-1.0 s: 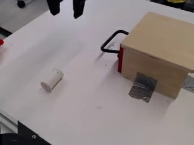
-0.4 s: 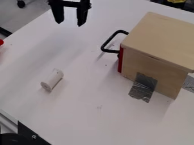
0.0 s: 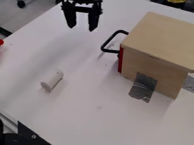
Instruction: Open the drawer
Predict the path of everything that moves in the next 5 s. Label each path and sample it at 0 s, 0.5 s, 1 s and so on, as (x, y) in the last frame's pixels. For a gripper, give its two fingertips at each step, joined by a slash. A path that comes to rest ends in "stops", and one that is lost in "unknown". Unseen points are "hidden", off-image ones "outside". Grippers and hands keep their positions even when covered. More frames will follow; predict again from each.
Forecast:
wooden drawer with red front: (155, 54) (155, 54) (155, 54) (155, 54) (155, 54) (155, 54) (155, 54) (152, 53) (140, 49) (138, 48) (132, 45)
black gripper: (71, 28)/(91, 31) (82, 31)/(102, 35) (94, 34)/(113, 39) (98, 37)/(116, 42) (96, 40)/(115, 46) (95, 44)/(113, 49) (95, 49)/(110, 54) (97, 50)/(104, 52) (88, 48)/(93, 50) (86, 47)/(91, 48) (81, 43)/(86, 44)

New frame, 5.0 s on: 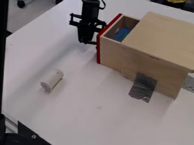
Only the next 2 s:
wooden drawer with red front: (132, 45) (131, 45) (131, 45) (127, 44) (120, 42)
black gripper: (81, 43)/(86, 44) (81, 42)/(85, 43) (81, 41)/(85, 43) (77, 41)/(82, 42) (71, 40)/(76, 42)

